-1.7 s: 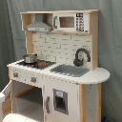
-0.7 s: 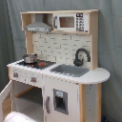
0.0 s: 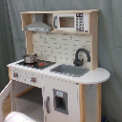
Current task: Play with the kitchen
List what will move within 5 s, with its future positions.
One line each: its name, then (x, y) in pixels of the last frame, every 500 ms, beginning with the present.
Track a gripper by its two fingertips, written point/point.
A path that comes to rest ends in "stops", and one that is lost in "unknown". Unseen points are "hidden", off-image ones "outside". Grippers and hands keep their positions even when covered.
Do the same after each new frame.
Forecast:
white oven door with window: (5, 107) (5, 107) (5, 107) (5, 107) (5, 107) (5, 107) (5, 107) (7, 107) (11, 107) (15, 107) (18, 106)
robot gripper: outside outside outside outside outside outside outside outside outside (15, 95)/(17, 107) (19, 95)/(20, 107)

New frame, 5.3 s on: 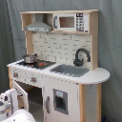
white oven door with window: (21, 106) (23, 105) (26, 104) (27, 103) stops
robot gripper: (22, 95)/(23, 108) (25, 89)/(25, 102) (23, 85)/(25, 98) (19, 82)/(21, 96) (11, 80)/(15, 94) (7, 77)/(12, 91) (10, 77)/(16, 89) (14, 76)/(21, 88) (21, 76)/(26, 88) (27, 76)/(32, 88) (31, 75)/(36, 88)

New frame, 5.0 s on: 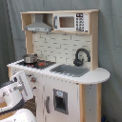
robot gripper: (31, 75)/(36, 88) (30, 75)/(34, 87) (30, 74)/(35, 86) (31, 74)/(36, 85) (32, 74)/(37, 85) (30, 74)/(36, 84) (32, 75)/(38, 83) (32, 76)/(37, 82) (33, 76)/(36, 81) (32, 77)/(36, 80) (31, 77)/(36, 80)

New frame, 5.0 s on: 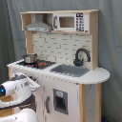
robot gripper: (31, 77)/(36, 80) (31, 78)/(36, 79) (31, 79)/(36, 79) (31, 79)/(36, 78) (31, 80)/(35, 78) (31, 80)/(36, 77) (30, 80)/(36, 77) (29, 79)/(37, 78) (28, 77)/(39, 78) (27, 77)/(36, 80) (26, 79)/(32, 82)

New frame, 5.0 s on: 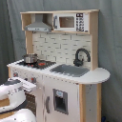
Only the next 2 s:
robot gripper: (26, 79)/(32, 82) (24, 79)/(27, 81) (21, 80)/(23, 81) (17, 81)/(19, 82) (13, 82)/(15, 83)

